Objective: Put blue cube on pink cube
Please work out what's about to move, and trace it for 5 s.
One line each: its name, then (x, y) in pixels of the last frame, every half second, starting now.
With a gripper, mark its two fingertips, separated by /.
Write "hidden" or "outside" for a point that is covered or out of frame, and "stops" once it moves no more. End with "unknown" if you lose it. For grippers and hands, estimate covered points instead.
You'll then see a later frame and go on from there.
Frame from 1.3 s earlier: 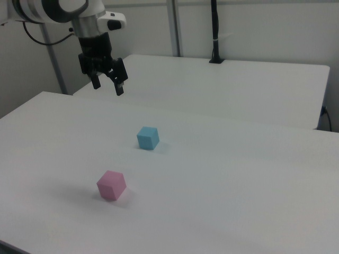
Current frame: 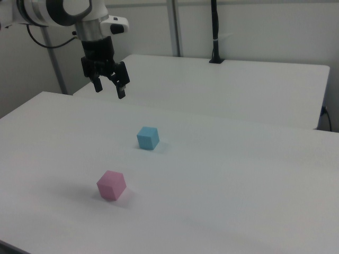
blue cube: (148, 138) (148, 138) (148, 138) (148, 138) (148, 138) (148, 138) (148, 138) (148, 138) (148, 138) (148, 138) (147, 123)
gripper: (122, 98)/(102, 92) (122, 98)/(102, 92) (123, 98)/(102, 92) (124, 98)/(103, 92) (124, 98)/(103, 92) (122, 98)/(101, 92) (128, 109)/(106, 104) (146, 108)/(126, 104) (153, 120)/(134, 117) (157, 137)/(138, 135) (155, 140)/(141, 139)

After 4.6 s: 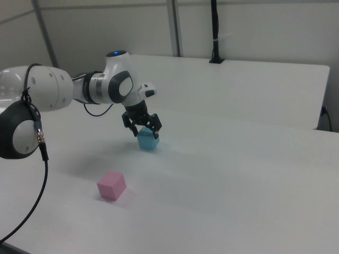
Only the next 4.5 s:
blue cube: (148, 138) (147, 121) (146, 104) (130, 119) (112, 141) (95, 161) (101, 165) (107, 168) stops
gripper: (157, 138)/(139, 136) (155, 140)/(143, 139) (155, 110)/(143, 109) (144, 108)/(131, 107) (111, 139)/(97, 138) (103, 164)/(89, 163) (110, 169)/(96, 167) (116, 172)/(100, 169) (123, 167)/(102, 163) (116, 108)/(94, 105)

